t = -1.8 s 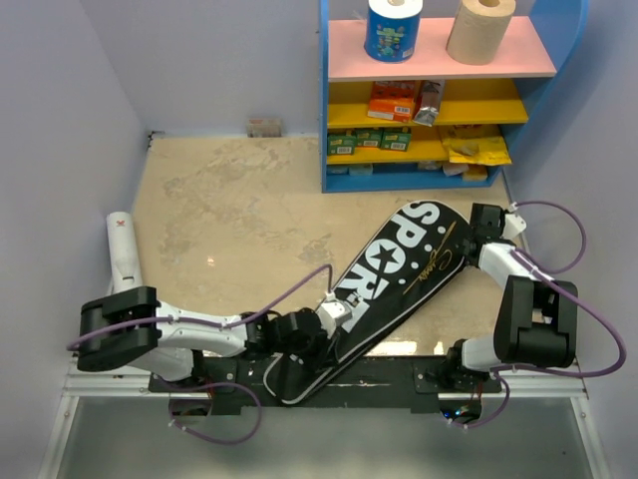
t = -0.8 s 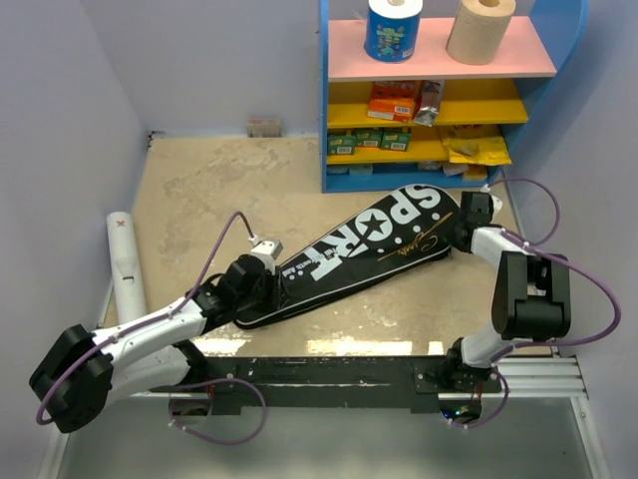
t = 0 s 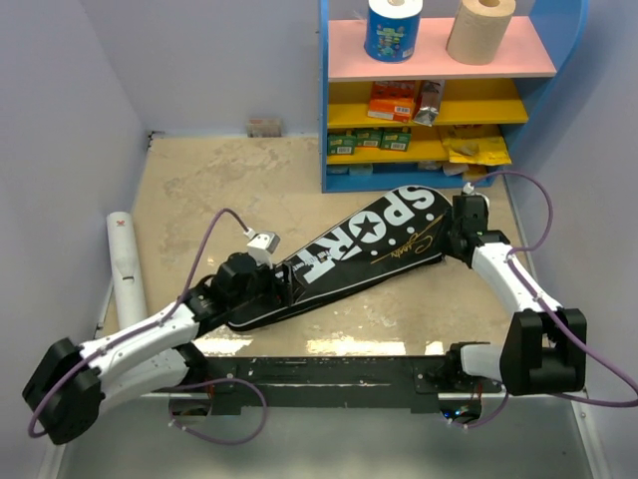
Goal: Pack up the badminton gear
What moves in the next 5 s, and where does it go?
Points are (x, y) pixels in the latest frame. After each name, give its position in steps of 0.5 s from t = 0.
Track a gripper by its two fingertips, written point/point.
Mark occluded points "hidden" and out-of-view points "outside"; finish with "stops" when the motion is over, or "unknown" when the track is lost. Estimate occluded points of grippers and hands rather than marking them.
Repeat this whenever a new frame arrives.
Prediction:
black racket bag: (351, 252) (350, 253) (349, 253) (348, 250) (339, 239) (321, 237) stops
robot's left gripper: (280, 281)/(305, 288) (293, 267)/(317, 270) (280, 260)/(303, 263) (322, 286)/(328, 288) (291, 263)/(295, 263) (271, 263)/(279, 260) (269, 267)/(279, 264) stops
robot's right gripper: (434, 243)/(446, 248) (432, 249)/(444, 253) (427, 248)/(439, 252) (423, 250)/(433, 253) (420, 251)/(431, 254) (399, 265)/(410, 266) (396, 270)/(404, 271) (399, 269)/(405, 270) (400, 266)/(400, 266) (395, 267)/(395, 267) (356, 272)/(356, 272)

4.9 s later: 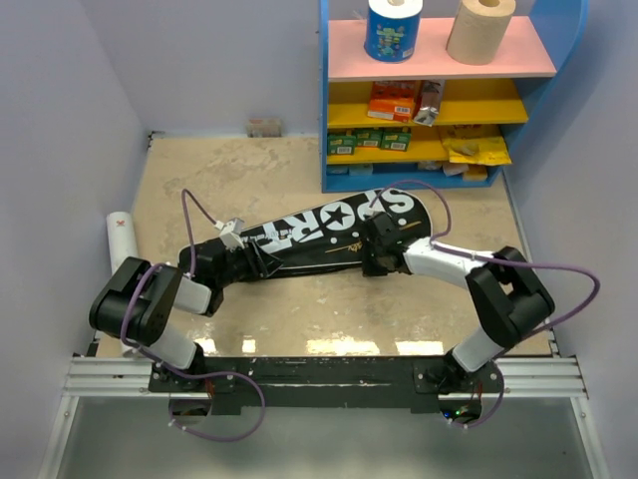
black racket bag: (321, 236) (321, 236) (321, 236) (321, 236) (321, 236) (321, 236) (323, 236) (326, 237) (329, 237) (334, 239) (340, 242)
robot's left gripper: (274, 266)/(283, 264) (276, 266)/(285, 264) (278, 259)/(294, 259) (259, 245)/(282, 244) (260, 252)/(283, 251) (261, 254)/(283, 253) (261, 253)/(283, 253) (261, 253)/(283, 253) (254, 246)/(281, 243) (238, 227)/(270, 232) (257, 259)/(284, 273)
robot's right gripper: (363, 273)/(363, 273) (301, 275)/(301, 275) (297, 277)/(297, 277) (323, 276)/(336, 275) (345, 279)/(360, 279) (342, 274)/(356, 275) (344, 266)/(355, 268) (346, 262)/(347, 263) (354, 268)/(354, 268) (383, 270)/(383, 270) (397, 268)/(397, 268)

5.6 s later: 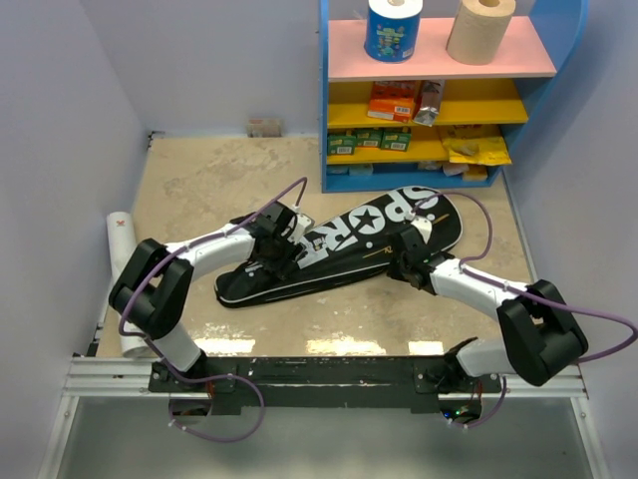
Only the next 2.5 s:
black racket bag: (347, 245) (372, 254) (396, 262) (412, 282) (417, 293) (417, 293)
robot's left gripper: (273, 266)/(287, 277) (287, 267)/(304, 279) (316, 279)/(329, 284) (329, 298)/(337, 302) (333, 302)/(341, 306) (324, 266)/(344, 280)
robot's right gripper: (393, 270)/(393, 270) (339, 288)/(339, 288) (291, 319)/(291, 319) (274, 343)/(274, 343) (267, 349)/(280, 342) (303, 317)/(336, 308)

